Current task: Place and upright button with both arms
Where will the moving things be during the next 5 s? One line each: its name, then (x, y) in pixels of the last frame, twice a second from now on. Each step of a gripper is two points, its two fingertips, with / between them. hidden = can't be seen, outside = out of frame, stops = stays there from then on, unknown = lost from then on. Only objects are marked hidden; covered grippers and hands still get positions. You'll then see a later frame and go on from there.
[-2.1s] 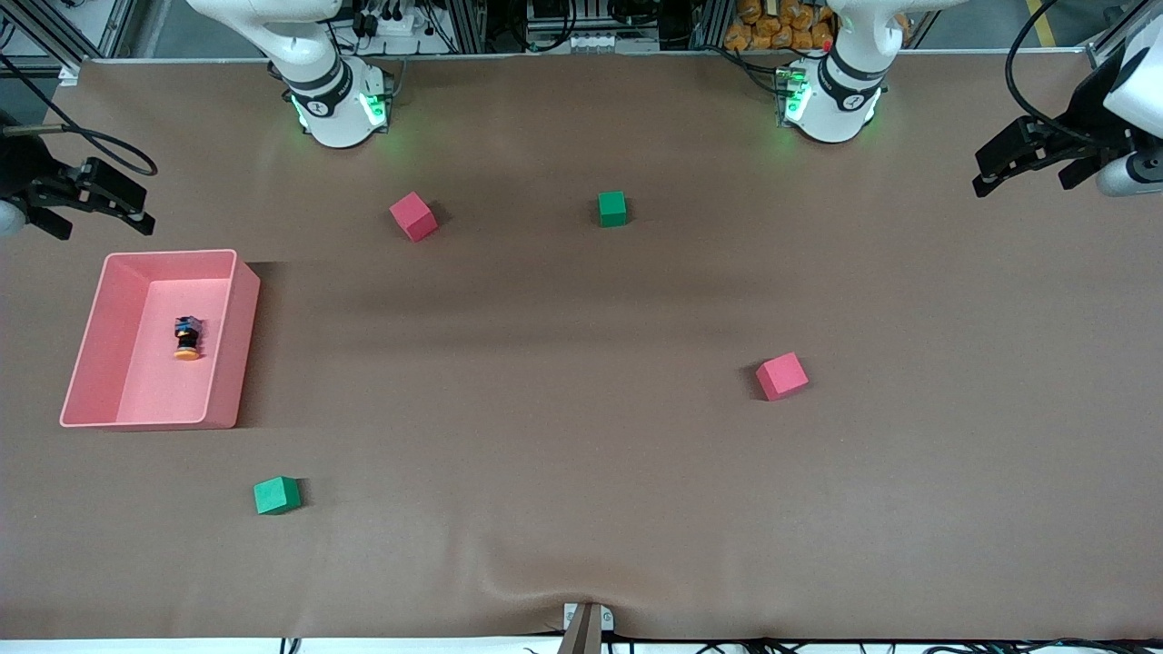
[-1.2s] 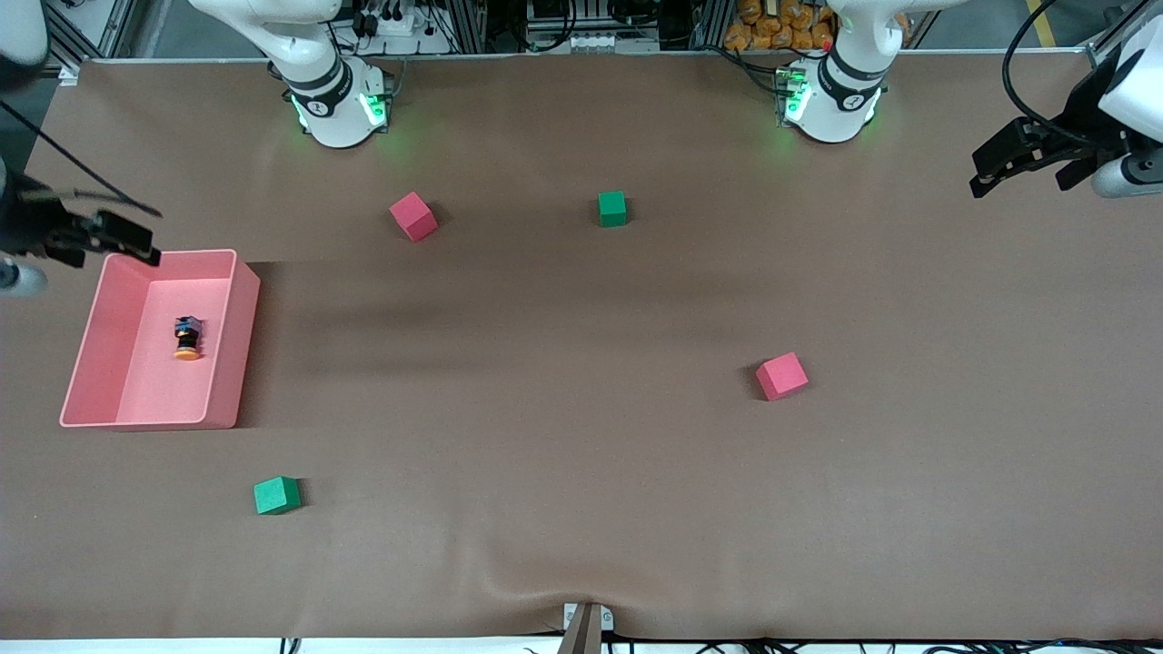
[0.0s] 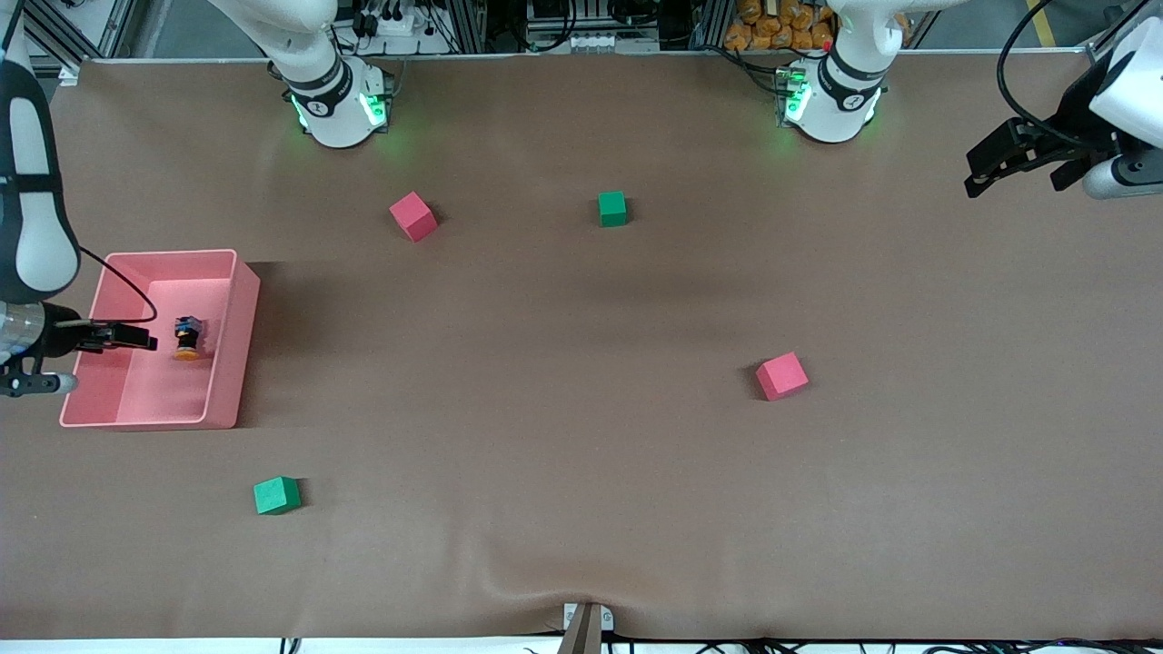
black push button with orange cap: (187, 338) (187, 338) (187, 338) (185, 338) (139, 338) (239, 342) (362, 347) (488, 357) (573, 355) hidden hidden
robot's left gripper: (971, 192)/(1051, 185) (969, 193)/(1049, 185) (968, 193)/(1048, 186) (968, 193)/(1048, 186) (970, 193)/(1050, 186) (972, 194)/(1051, 186) (965, 206)/(1043, 198) (950, 232)/(1025, 225) (932, 248)/(1002, 240) (938, 247)/(1005, 237) (918, 239)/(985, 230)
robot's right gripper: (102, 346)/(152, 344) (142, 356)/(188, 351) (161, 357)/(204, 351) (177, 358)/(196, 355) (135, 361)/(155, 357) (153, 360)/(176, 357) (343, 367)/(367, 368) (489, 384)/(512, 384) (565, 375)/(587, 373) (588, 365)/(608, 362) (573, 375)/(620, 369)

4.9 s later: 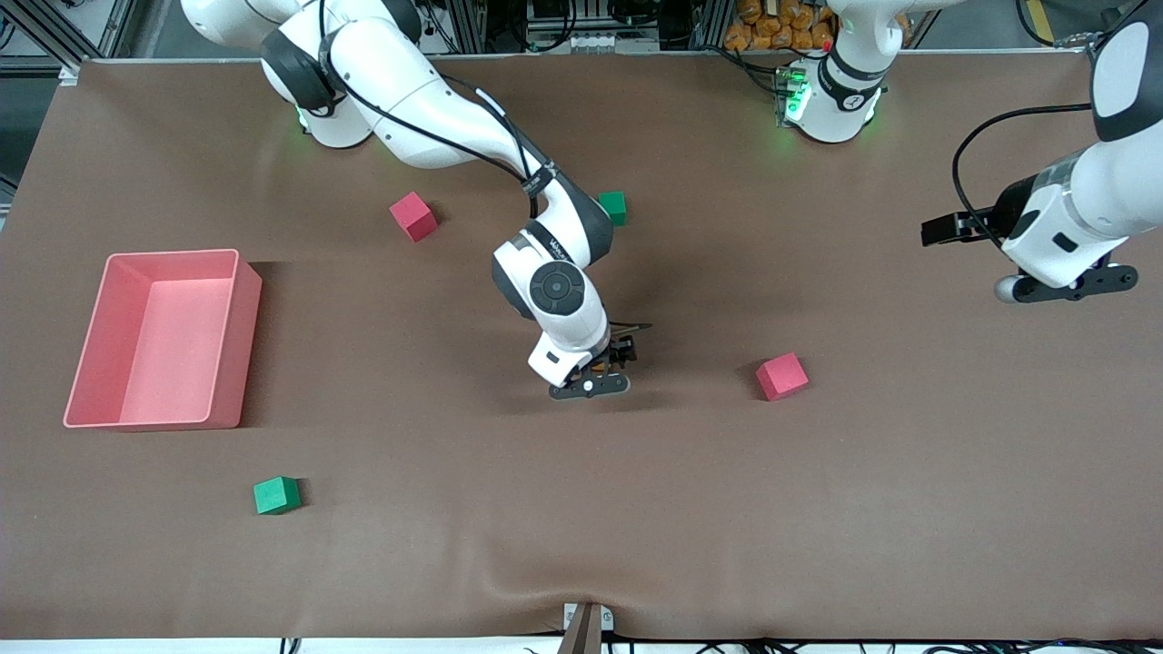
robot's left gripper: (926, 240)/(993, 231) (858, 238)/(924, 233) (729, 249)/(790, 242) (636, 295)/(691, 289) (600, 321)/(651, 316) (584, 332)/(632, 327) (581, 336)/(626, 331) (583, 337)/(621, 333) (584, 339)/(621, 335) (585, 340)/(620, 336) (593, 340)/(610, 338)
robot's right gripper: (578, 369)/(619, 364) (514, 404)/(566, 405) (321, 406)/(377, 417) (138, 356)/(199, 367) (107, 281)/(170, 294) (122, 256)/(188, 266) (84, 253)/(155, 265) stops

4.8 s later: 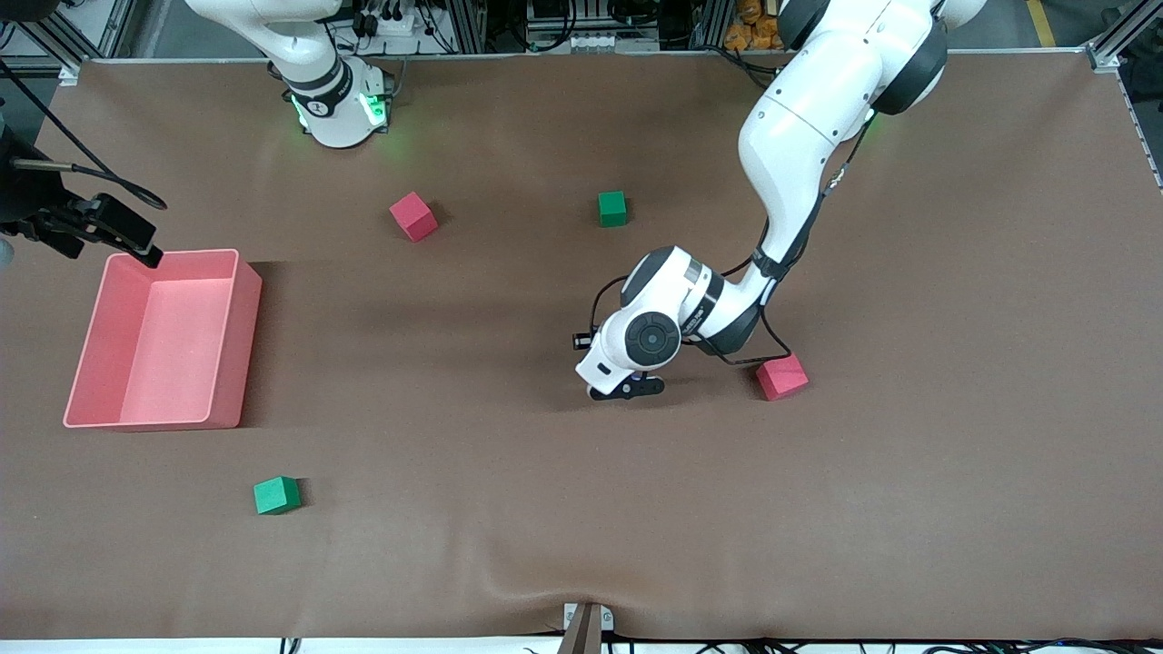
black push button with orange cap: hidden hidden hidden (558, 356) (554, 363) (550, 370) stops
robot's left gripper: (587, 340)/(617, 337) (592, 341)/(608, 339) (571, 346)/(588, 344) (546, 351)/(564, 347) (536, 369)/(553, 364) (540, 388)/(558, 386) (537, 387)/(554, 387) (542, 388)/(559, 387) (533, 381)/(562, 381) (509, 347)/(554, 344) (495, 298)/(539, 290)

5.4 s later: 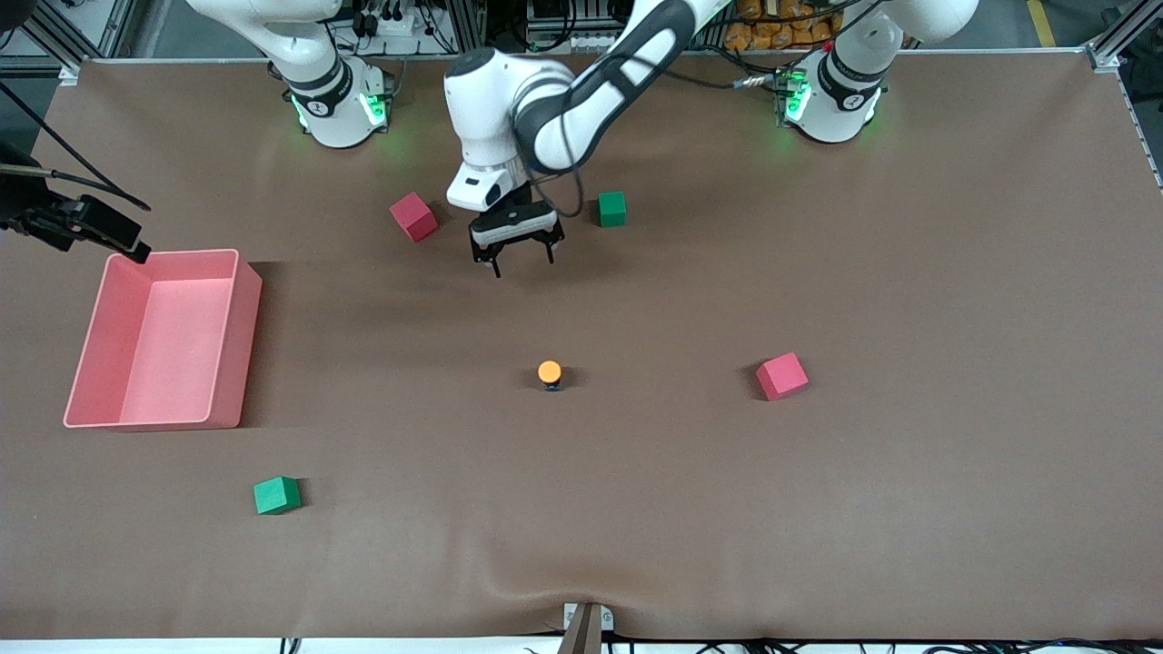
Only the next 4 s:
robot's left gripper: (498, 274)/(546, 261) (562, 255)/(623, 239) (739, 272)/(808, 249) (915, 290)/(990, 272) (983, 238)/(1068, 232) (1017, 220)/(1098, 217) (992, 203)/(1073, 201) (976, 196)/(1057, 196) (977, 197)/(1057, 196)

